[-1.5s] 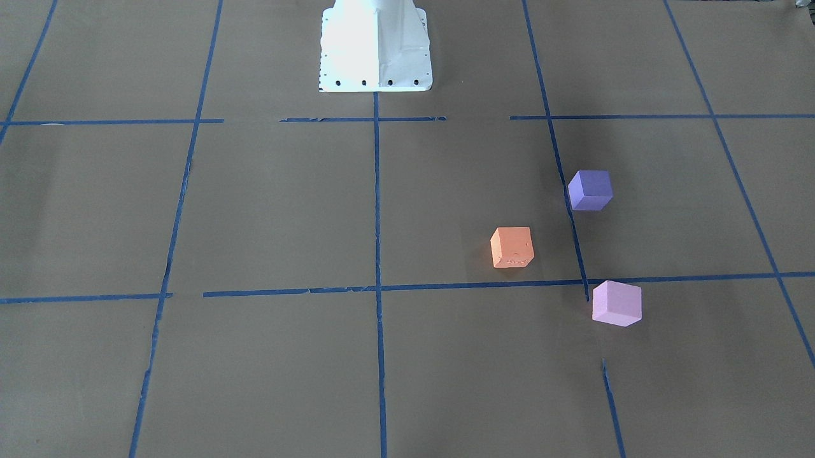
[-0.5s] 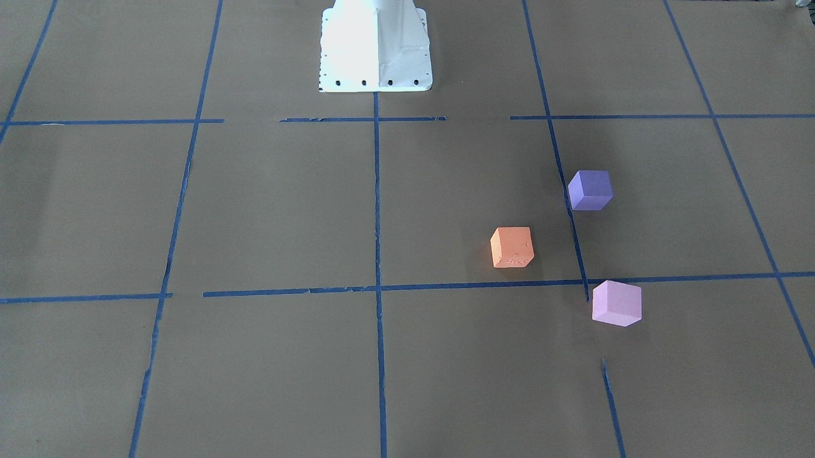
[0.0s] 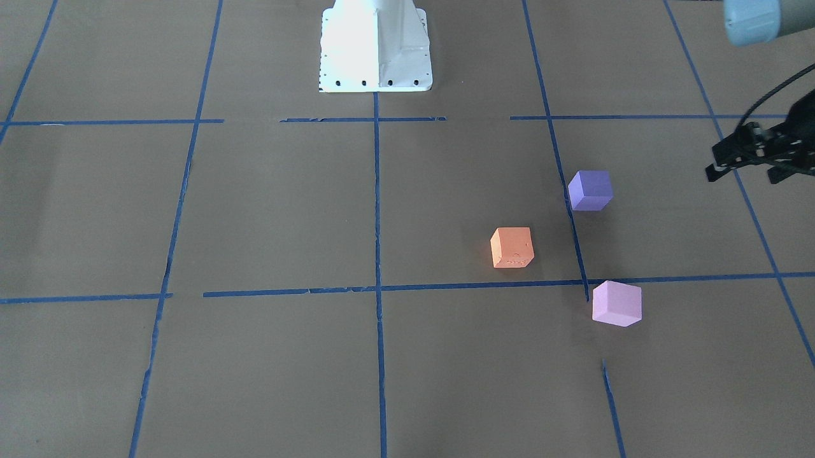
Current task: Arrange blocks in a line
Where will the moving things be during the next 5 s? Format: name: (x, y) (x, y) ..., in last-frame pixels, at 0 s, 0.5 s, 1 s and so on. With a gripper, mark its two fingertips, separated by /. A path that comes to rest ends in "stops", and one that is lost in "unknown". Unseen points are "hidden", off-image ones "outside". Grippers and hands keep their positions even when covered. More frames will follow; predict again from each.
orange block: (512, 247) (512, 247) (512, 247) (512, 247) (512, 247) (516, 245) (525, 240) (534, 235) (559, 232) (606, 231) (653, 231)
robot's left gripper: (764, 178)/(706, 176) (606, 203)/(557, 200) (556, 224)/(510, 223) (548, 240)/(504, 243) (539, 242)/(496, 245) (533, 240)/(491, 243) (531, 245)/(492, 248) (532, 249)/(505, 250) (575, 206)/(542, 208) (648, 197)/(612, 196) (683, 222)/(649, 220)

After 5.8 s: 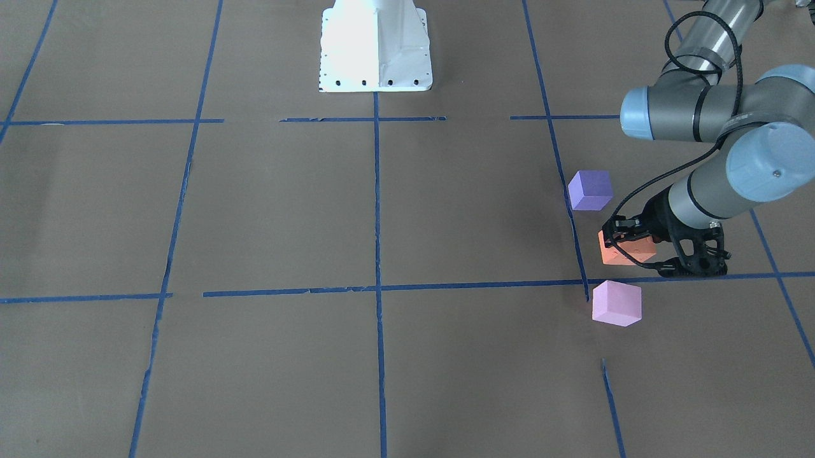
orange block: (627, 246) (625, 251) (623, 257) (619, 256) (615, 253) stops
robot's left gripper: (632, 243)/(603, 243) (629, 253)/(601, 252) (632, 256)/(605, 256) (627, 255)/(600, 254) (623, 251)/(596, 251) (627, 250)/(595, 250) (633, 249)/(592, 249) (636, 247)/(593, 246) (706, 221)/(654, 219) outside outside

